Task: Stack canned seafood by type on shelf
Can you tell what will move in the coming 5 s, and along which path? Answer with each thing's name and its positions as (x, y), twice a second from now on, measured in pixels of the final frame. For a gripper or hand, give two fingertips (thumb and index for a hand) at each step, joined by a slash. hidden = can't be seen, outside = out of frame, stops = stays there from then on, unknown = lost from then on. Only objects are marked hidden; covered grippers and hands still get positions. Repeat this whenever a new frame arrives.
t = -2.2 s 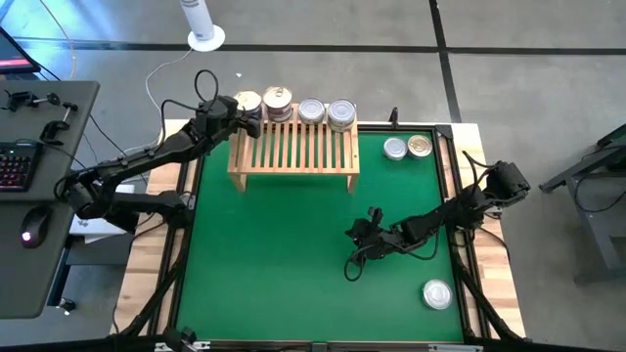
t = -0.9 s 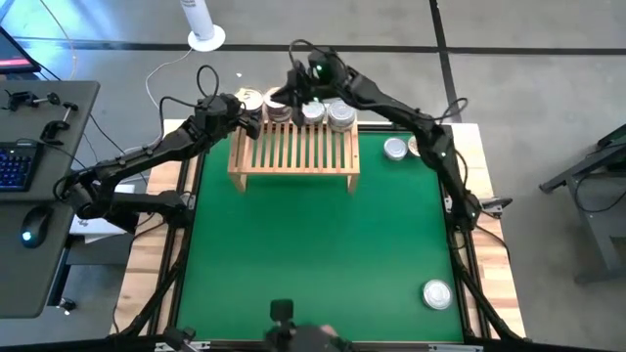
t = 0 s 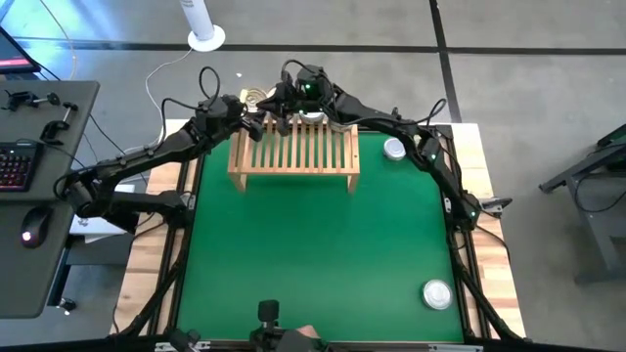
hand on the right: (296, 343)/(290, 330) (295, 343)/(276, 326) (296, 343)/(276, 322) (297, 342)/(278, 320) (299, 342)/(280, 319) (305, 343)/(287, 321) outside (327, 347)/(327, 322) (325, 348)/(323, 328) (330, 350)/(327, 338) outside
robot's left gripper: (245, 98)/(265, 112) (237, 95)/(259, 108) (237, 95)/(259, 107) (241, 99)/(262, 113) (232, 98)/(254, 111) (227, 95)/(250, 109) (234, 111)/(254, 129) (234, 116)/(256, 133) (235, 116)/(256, 133) (244, 128)/(264, 147) (288, 178)/(300, 205)
robot's right gripper: (259, 105)/(259, 105) (260, 103)/(260, 103) (259, 110)/(261, 103) (260, 105)/(262, 96) (260, 108)/(262, 98) (269, 111)/(271, 101) (297, 113)/(298, 111) (299, 97)/(300, 96) (292, 104)/(292, 103) (303, 115)/(304, 114) (355, 194)/(355, 194)

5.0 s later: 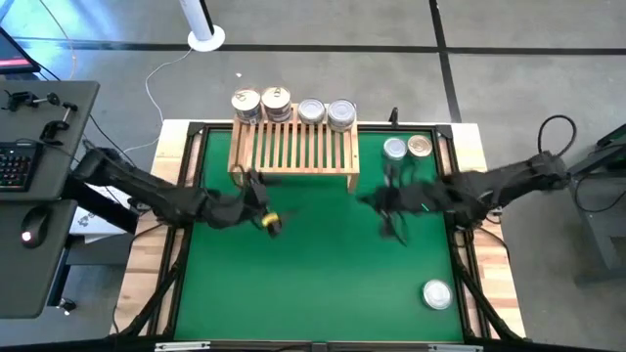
wide silver can: (436, 294) (436, 294) (436, 294) hidden (360, 259) (359, 258) (358, 258) (351, 260) (338, 265) (331, 264) (330, 261)
robot's left gripper: (288, 178)/(300, 205) (305, 216)/(314, 245) (306, 216)/(319, 239) (312, 219)/(322, 243) (312, 220)/(323, 244) (315, 229)/(322, 254) (319, 242)/(319, 269) (320, 242)/(320, 268) (326, 244)/(326, 270) (336, 228)/(339, 253) (314, 247)/(315, 274)
robot's right gripper: (355, 194)/(355, 194) (398, 288)/(397, 288) (428, 299)/(429, 295) (431, 294)/(431, 293) (359, 259)/(359, 259) (387, 274)/(391, 261) (373, 271)/(377, 248) (358, 274)/(360, 249) (342, 280)/(339, 255) (335, 275)/(332, 250) (335, 274)/(333, 250)

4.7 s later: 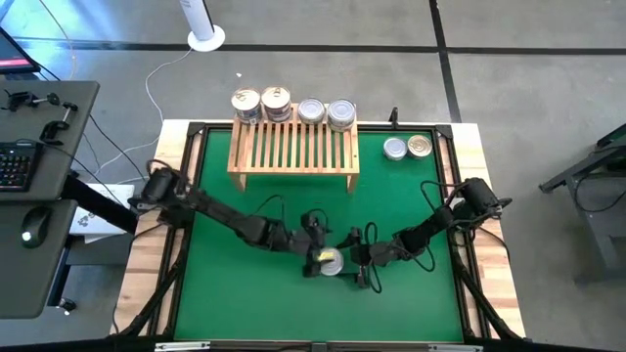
wide silver can: (330, 262) (331, 260) (332, 256) (331, 253) (323, 251) (318, 251) (320, 251) (322, 251) (321, 250) (316, 249) (316, 244)
robot's left gripper: (333, 233)/(335, 260) (315, 240)/(318, 266) (328, 238)/(331, 263) (329, 237)/(332, 263) (311, 237)/(316, 263) (306, 239)/(311, 264) (317, 239)/(320, 263) (323, 237)/(325, 262) (324, 235)/(326, 260) (312, 235)/(316, 260) (309, 238)/(315, 261)
robot's right gripper: (335, 275)/(333, 250) (335, 274)/(333, 250) (335, 272)/(333, 248) (333, 268)/(332, 245) (334, 267)/(334, 248) (331, 270)/(330, 247) (323, 265)/(322, 240) (324, 264)/(322, 240) (323, 264)/(322, 241) (332, 258)/(332, 240) (333, 260)/(333, 243)

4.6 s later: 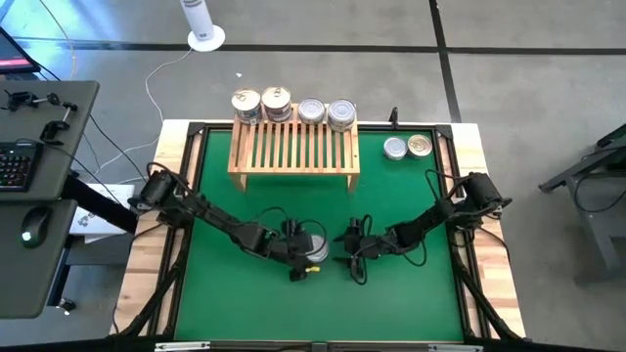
wide silver can: (315, 248) (316, 243) (317, 239) (315, 164) (310, 103) (310, 95) (313, 96) stops
robot's left gripper: (310, 237)/(314, 261) (309, 236)/(316, 260) (311, 235)/(317, 259) (310, 152)/(323, 177) (292, 89)/(309, 103) (302, 93)/(318, 108) (301, 92)/(317, 107) (306, 97)/(322, 112) stops

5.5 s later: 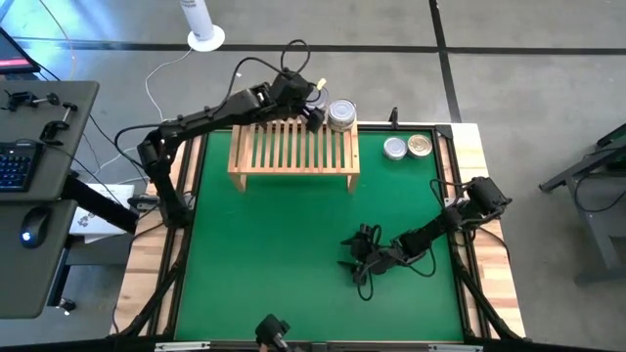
hand on the left: (272, 350)/(263, 344) outside (269, 350)/(259, 342) (262, 350)/(251, 336) (263, 350)/(253, 337) (265, 350)/(256, 339) (264, 350)/(256, 340) (265, 350)/(256, 341) (266, 350)/(257, 344) outside (265, 350)/(256, 342)

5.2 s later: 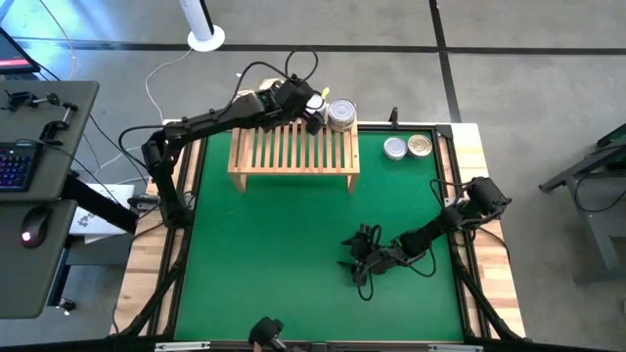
small silver can: (394, 149) (394, 149) (394, 149) (394, 149) (394, 149) (394, 149) (394, 149) (394, 149) (391, 155) (380, 175) (369, 208)
robot's left gripper: (298, 94)/(318, 111) (297, 90)/(317, 108) (297, 94)/(315, 113) (293, 86)/(312, 106) (318, 126)/(333, 151) (328, 209)/(339, 237) (310, 217)/(324, 240) stops
robot's right gripper: (337, 263)/(340, 245) (337, 263)/(340, 245) (337, 263)/(341, 245) (338, 260)/(342, 243) (372, 242)/(378, 225) (389, 221)/(397, 205) (387, 174)/(396, 166) (392, 148)/(392, 148) (393, 147)/(393, 147) (378, 179)/(378, 179) (370, 221)/(370, 221)

